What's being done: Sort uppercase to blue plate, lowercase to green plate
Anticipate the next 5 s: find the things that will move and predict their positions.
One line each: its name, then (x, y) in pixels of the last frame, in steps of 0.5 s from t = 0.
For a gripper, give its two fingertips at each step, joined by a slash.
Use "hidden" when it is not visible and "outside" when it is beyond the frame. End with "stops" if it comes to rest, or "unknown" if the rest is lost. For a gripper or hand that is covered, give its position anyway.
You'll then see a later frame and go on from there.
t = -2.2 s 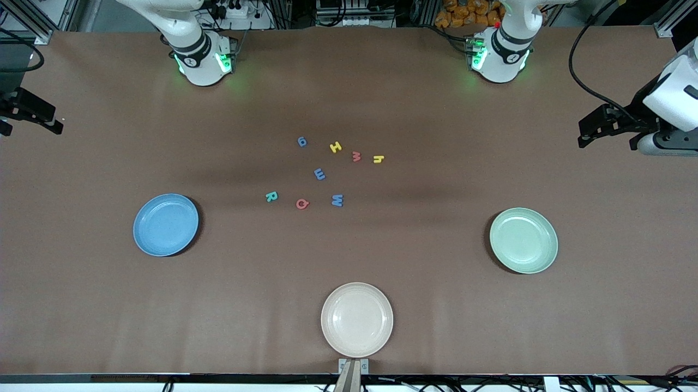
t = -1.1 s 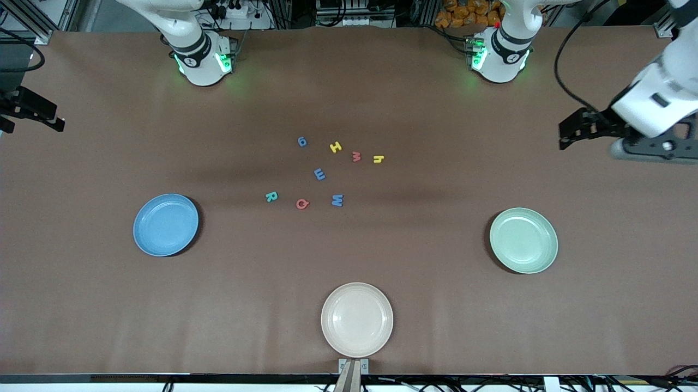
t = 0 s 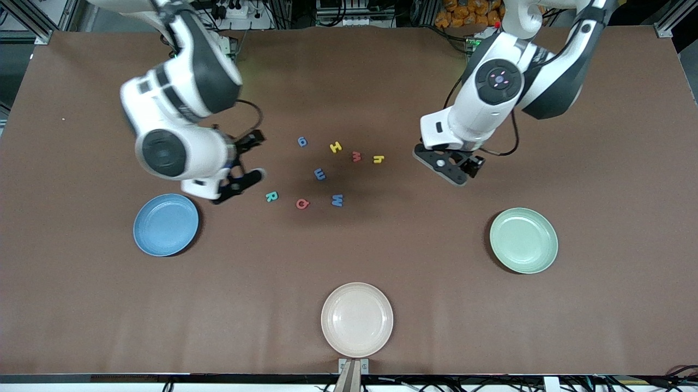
robot's left gripper: (429, 152)/(457, 172) (398, 151)/(416, 174) (384, 157)/(397, 181) (373, 151)/(384, 171) (375, 154)/(384, 172) (375, 154)/(384, 171) (372, 153)/(381, 169) (372, 157)/(376, 164) (389, 176)/(394, 183) (461, 219)/(470, 224) (504, 235)/(513, 239)
robot's right gripper: (228, 159)/(258, 142) (273, 169)/(300, 151) (285, 189)/(309, 169) (285, 204)/(303, 181) (274, 219)/(293, 197) (278, 229)/(295, 206) (284, 229)/(300, 206) (278, 235)/(295, 213) (268, 240)/(286, 218) (292, 222)/(309, 200) (296, 216)/(313, 194)

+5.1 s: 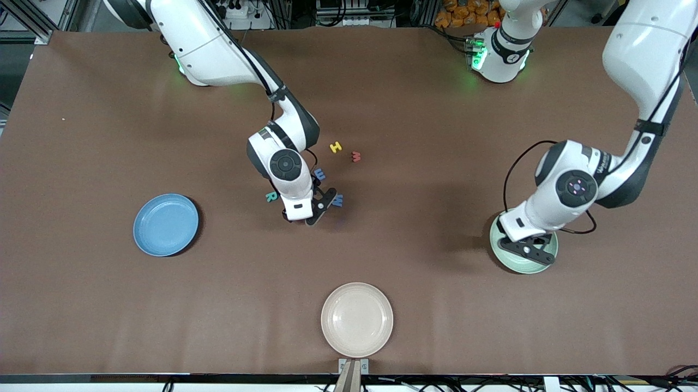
red letter Q: hidden hidden hidden hidden hidden hidden (187, 234) hidden hidden hidden (166, 208)
robot's left gripper: (508, 237)/(517, 241) (512, 247)/(529, 252) (476, 237)/(507, 244) (418, 213)/(449, 215) (379, 186)/(408, 184) (350, 171)/(378, 168) (336, 159)/(362, 156) (341, 157)/(365, 155) (347, 158)/(358, 157) (348, 158)/(358, 157) (357, 175)/(366, 174)
robot's right gripper: (296, 215)/(312, 193) (294, 216)/(310, 193) (293, 214)/(309, 193) (296, 212)/(306, 197) (286, 218)/(293, 210) (202, 228)/(212, 220) (169, 232)/(181, 223) (166, 238)/(190, 217) (181, 236)/(205, 216) (211, 225)/(237, 210) (231, 216)/(257, 205)

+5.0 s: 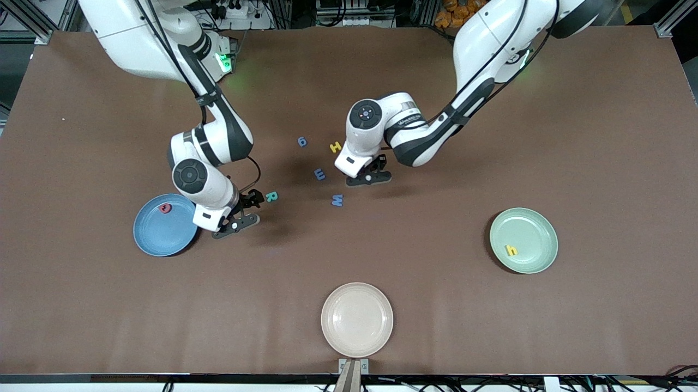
robot's left gripper: (356, 174)/(366, 172) (396, 206)/(406, 205) (473, 237)/(485, 238) (514, 241)/(525, 242) (506, 239)/(533, 243) (480, 236)/(511, 241) (425, 222)/(455, 222) (365, 199)/(395, 195) (323, 189)/(350, 180) (308, 189)/(333, 178) (301, 183)/(324, 171)
robot's right gripper: (230, 217)/(257, 205) (248, 205)/(275, 196) (253, 201)/(280, 192) (257, 201)/(283, 192) (259, 200)/(282, 193) (265, 200)/(275, 196) (247, 210)/(257, 205) (189, 230)/(199, 223) (167, 242)/(183, 227) (164, 244)/(187, 222) (165, 244)/(188, 222)

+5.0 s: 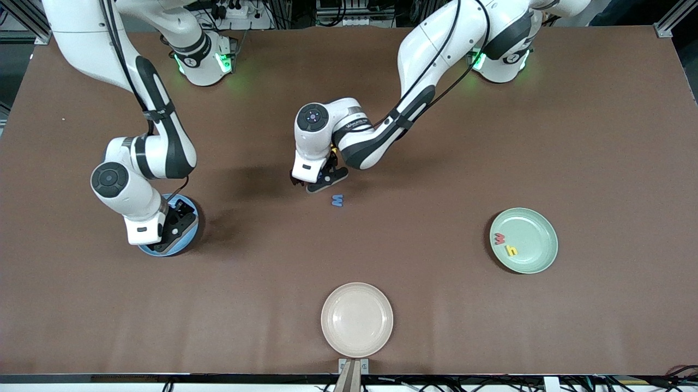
robot's left gripper: (301, 183)/(324, 172) (307, 180)/(326, 171) (310, 177)/(322, 172) (316, 176)/(323, 173) (341, 203)/(349, 200) (410, 240)/(419, 238) (467, 258)/(476, 257) (500, 261)/(509, 261) (510, 252)/(519, 252) (522, 247)/(534, 246) (518, 251)/(551, 249)
robot's right gripper: (165, 244)/(188, 222) (166, 244)/(188, 221) (166, 244)/(188, 221) (178, 241)/(201, 220) (225, 229)/(252, 214) (281, 211)/(309, 205) (305, 205)/(333, 206) (319, 200)/(347, 204) (325, 199)/(352, 202) (326, 201)/(353, 204) (332, 204)/(349, 205)

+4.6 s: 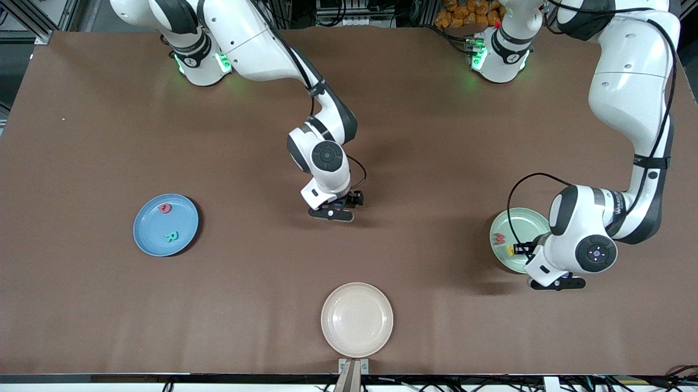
robot's left gripper: (521, 248)/(537, 247) (518, 252)/(551, 251) (481, 248)/(516, 244) (427, 229)/(460, 222) (379, 204)/(411, 196) (338, 182)/(367, 173) (308, 168)/(336, 160) (290, 154)/(317, 146) (287, 147)/(313, 139) stops
robot's right gripper: (326, 201)/(353, 204) (335, 204)/(347, 205) (335, 205)/(345, 205) (295, 224)/(306, 223) (215, 245)/(226, 240) (170, 245)/(180, 238) (163, 236)/(173, 227) (158, 239)/(182, 219) (162, 239)/(185, 219) (165, 238)/(188, 219) (168, 238)/(191, 219)

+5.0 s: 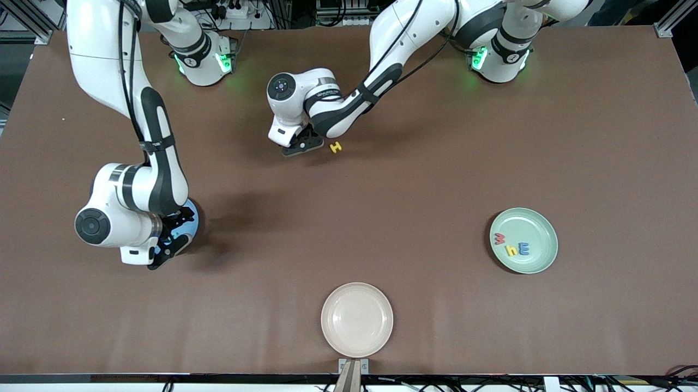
robot's left gripper: (289, 145)/(313, 137) (292, 144)/(311, 139) (294, 144)/(308, 139) (296, 146)/(304, 144) (320, 188)/(328, 185) (438, 230)/(448, 228) (517, 247)/(527, 246) (519, 248)/(529, 247) (523, 252)/(546, 252) (550, 256)/(590, 255) (566, 227)/(614, 226)
robot's right gripper: (168, 238)/(190, 219) (170, 236)/(193, 216) (175, 234)/(197, 214) (172, 235)/(194, 216) (175, 239)/(199, 221) (261, 215)/(285, 197) (320, 178)/(342, 160) (334, 161)/(354, 144) (327, 153)/(348, 139) stops

